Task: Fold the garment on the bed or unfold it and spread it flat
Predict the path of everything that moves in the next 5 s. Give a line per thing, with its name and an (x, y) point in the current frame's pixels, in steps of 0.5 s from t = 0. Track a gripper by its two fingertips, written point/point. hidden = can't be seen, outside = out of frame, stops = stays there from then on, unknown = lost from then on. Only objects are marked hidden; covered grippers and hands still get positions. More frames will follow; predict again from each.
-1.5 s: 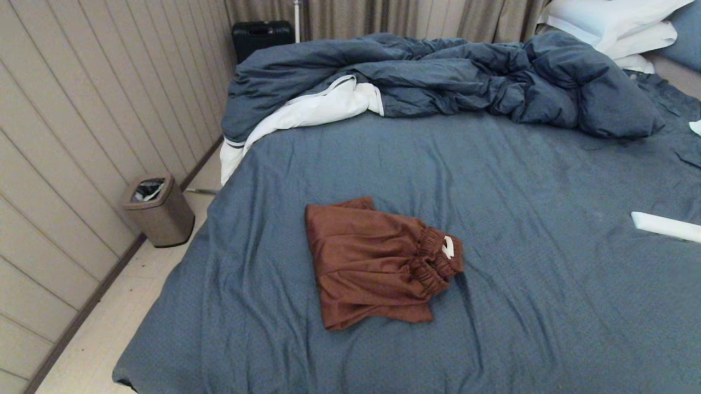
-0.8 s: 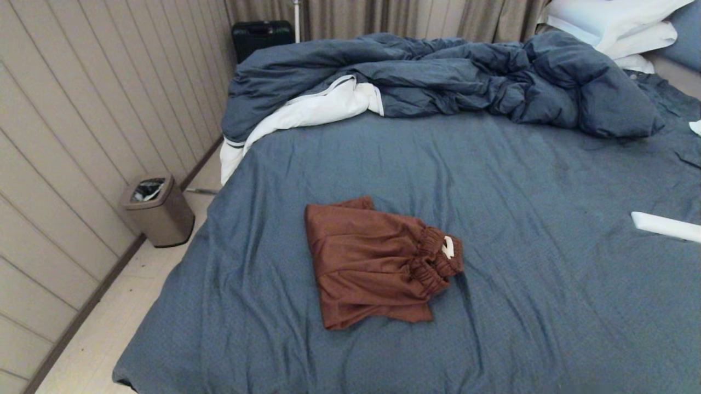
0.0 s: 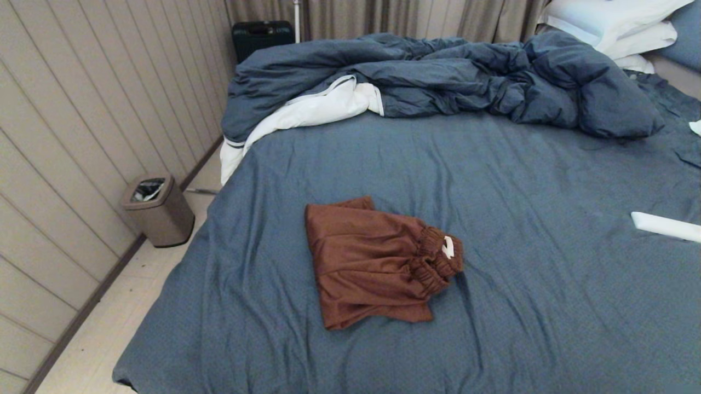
brown shorts: (375, 263) (375, 263) (375, 263) (375, 263) (375, 263) (375, 263) (374, 263) (374, 262) (374, 262) (360, 250) (332, 243)
robot's left gripper: outside (15, 171)/(17, 171) (267, 185)/(268, 185) (367, 218)/(391, 217) (390, 235)/(433, 234) (385, 249)/(433, 251) (393, 254)/(430, 256) (411, 254)/(413, 254) (411, 233)/(412, 233) (362, 173)/(363, 173) (252, 163)/(253, 162)

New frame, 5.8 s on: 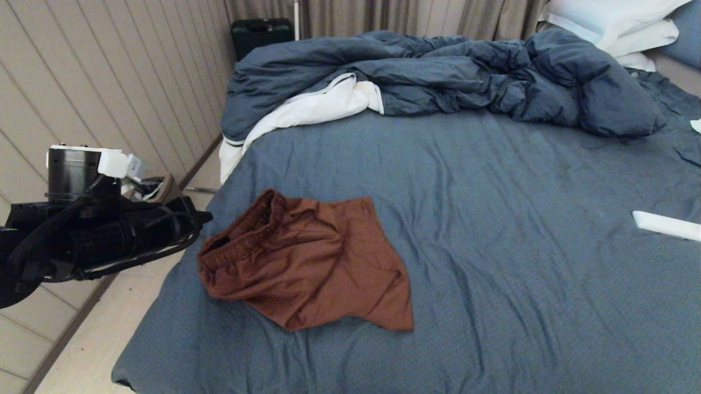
robot's left gripper: (195, 228)/(209, 221) (177, 216)/(212, 197) (229, 214)/(271, 199) (259, 222)/(283, 215) (272, 217)/(273, 216) (249, 198)/(251, 197) (231, 207)/(233, 207) (230, 210)/(232, 210) (229, 213)/(231, 213) stops
robot's right gripper: outside outside outside outside outside outside outside (617, 211)/(619, 211) (434, 174)/(435, 174) (374, 208)/(383, 205) (351, 213)/(378, 204)

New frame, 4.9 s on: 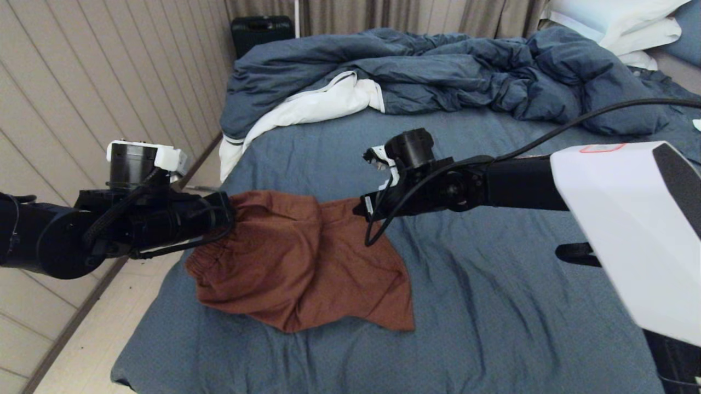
brown shorts: (301, 260) (301, 260) (301, 260) (301, 259) (301, 252) (300, 245) (288, 220) (259, 175) (235, 149) (214, 137) (205, 129)
robot's left gripper: (229, 217)/(231, 217) (230, 219)/(232, 218) (231, 221)/(233, 220) (233, 219)/(234, 218) (216, 200)/(218, 200) (200, 189)/(202, 189) (146, 138)/(148, 137) (59, 60)/(62, 58) outside outside outside
robot's right gripper: (354, 212)/(380, 204) (340, 219)/(373, 208) (344, 218)/(366, 212) (355, 212)/(356, 211) (369, 195)/(370, 195) (386, 188)/(387, 188) (413, 153)/(415, 152) (454, 100)/(456, 99) (501, 56)/(503, 56) (512, 54)/(514, 54) (488, 75)/(490, 75)

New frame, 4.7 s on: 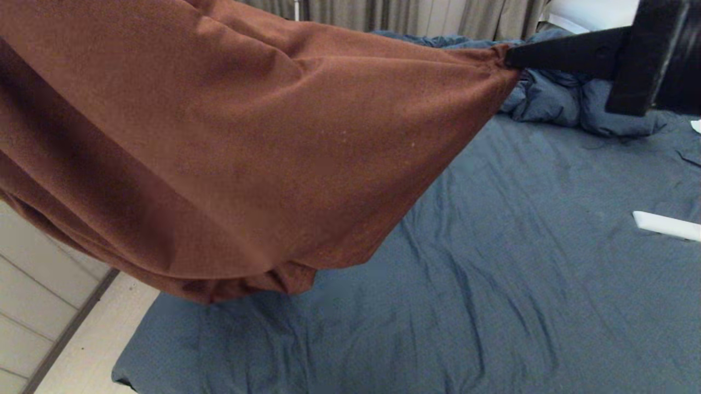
brown shorts: (203, 131) (208, 126) (246, 153) (286, 181) (326, 210) (353, 209) (379, 207) (402, 207) (389, 226) (384, 245) (380, 256)
robot's left gripper: outside outside outside outside (326, 82)/(329, 82) (315, 102)/(317, 102) (301, 88)/(303, 87) (297, 77)/(300, 76) (318, 111)/(320, 110) (347, 141)/(349, 141) (362, 157)/(369, 158)
robot's right gripper: (502, 60)/(504, 60) (476, 84)/(479, 84) (421, 105)/(423, 104) (417, 119)/(419, 119) (465, 155)/(466, 155) (515, 182)/(517, 182) (591, 214)/(593, 214) (624, 214)/(626, 213) (586, 222)/(588, 222) (566, 232)/(568, 232) (556, 240)/(576, 240)

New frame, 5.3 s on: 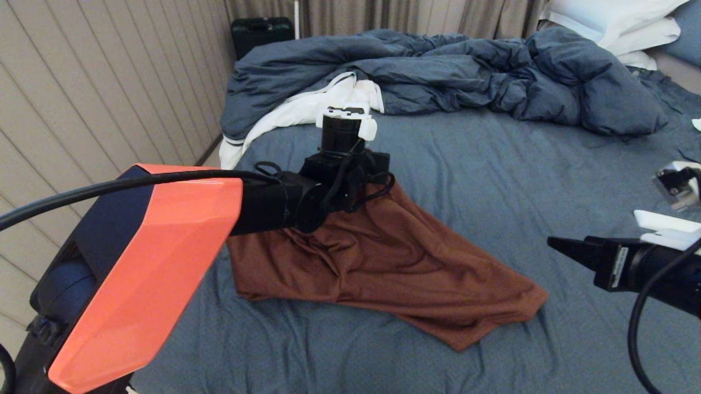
robot's left gripper: (356, 156)/(379, 158) (347, 147)/(387, 150) (349, 133)/(398, 137) (376, 177)/(423, 191) (360, 159)/(409, 168) (262, 116)/(313, 114) (216, 165)/(227, 163) (208, 233)/(210, 233) (236, 231)/(237, 230) (215, 231)/(233, 224) (217, 254)/(254, 241)
robot's right gripper: (547, 240)/(583, 241) (545, 240)/(598, 240) (543, 242)/(601, 240) (540, 250)/(599, 247) (539, 251)/(599, 248) (537, 241)/(592, 237) (543, 200)/(562, 198) (512, 168)/(513, 168) (479, 165)/(480, 165) (475, 166)/(477, 166) (471, 172)/(473, 172)

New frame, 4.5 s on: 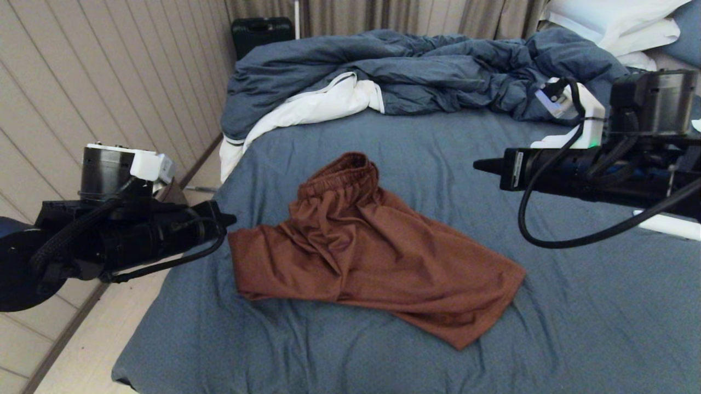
brown shorts: (372, 253) (372, 253) (372, 253) (372, 253) (372, 253) (372, 253) (372, 252) (371, 250) (369, 251) (361, 256) (348, 265)
robot's left gripper: (214, 232)/(233, 224) (219, 256)/(257, 243) (235, 271)/(283, 265) (206, 312)/(260, 324) (238, 329)/(288, 346) (251, 314)/(298, 325) (243, 293)/(290, 298) (240, 286)/(286, 287) (252, 293)/(272, 294) (248, 312)/(250, 312) (228, 360)/(230, 361)

